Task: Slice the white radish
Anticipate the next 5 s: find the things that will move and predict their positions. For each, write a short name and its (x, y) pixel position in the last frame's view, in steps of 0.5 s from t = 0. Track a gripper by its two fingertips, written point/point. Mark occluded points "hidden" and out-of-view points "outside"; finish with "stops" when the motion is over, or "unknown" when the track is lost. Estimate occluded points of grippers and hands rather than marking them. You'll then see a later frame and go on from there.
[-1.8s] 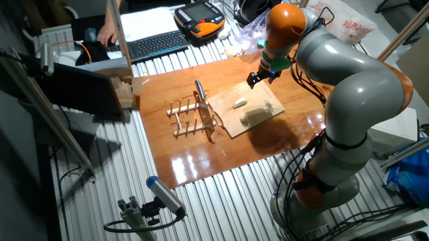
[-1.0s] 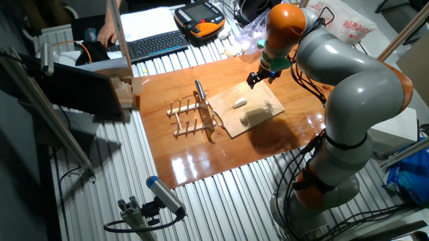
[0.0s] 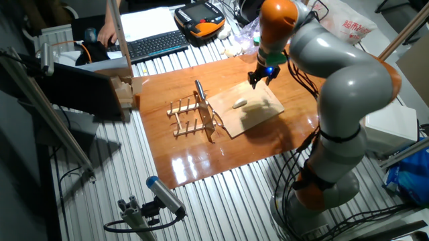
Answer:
gripper: (252, 88)/(265, 84) (255, 88)/(261, 86) (258, 87)/(258, 87) (258, 87)/(258, 87) (258, 87)/(258, 87) (258, 87)/(258, 87) (253, 86)/(255, 86) (238, 85)/(243, 84) (227, 92)/(232, 91) (217, 98)/(222, 97) (207, 103)/(212, 102)

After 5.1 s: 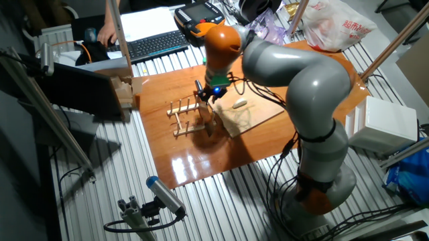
steel kitchen knife: (205, 113) (205, 113) (205, 113) (205, 113) (205, 113) (206, 112) (210, 104) (217, 96) (226, 88) (236, 87) (240, 90)
gripper: (207, 103)/(212, 102) (204, 105)/(210, 104) (203, 108)/(209, 107) (202, 111)/(208, 110) (202, 112)/(208, 111) (204, 112)/(206, 112) (206, 108)/(206, 108) (211, 101)/(212, 101) (222, 89)/(222, 89) (232, 86)/(233, 85) (238, 90)/(239, 89)

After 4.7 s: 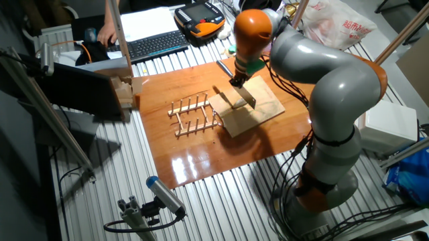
steel kitchen knife: (240, 88) (240, 91) (239, 95) (239, 98) (239, 98) (239, 100) (238, 102) (237, 103) (236, 101) (238, 98) (239, 97)
gripper: (237, 87)/(238, 86) (239, 95)/(239, 95) (239, 97)/(239, 97) (237, 99)/(237, 99) (238, 99)/(238, 99) (237, 101)/(237, 100) (236, 102)/(237, 102) (235, 103)/(235, 103) (235, 102)/(235, 101) (236, 99)/(236, 99) (237, 97)/(237, 97)

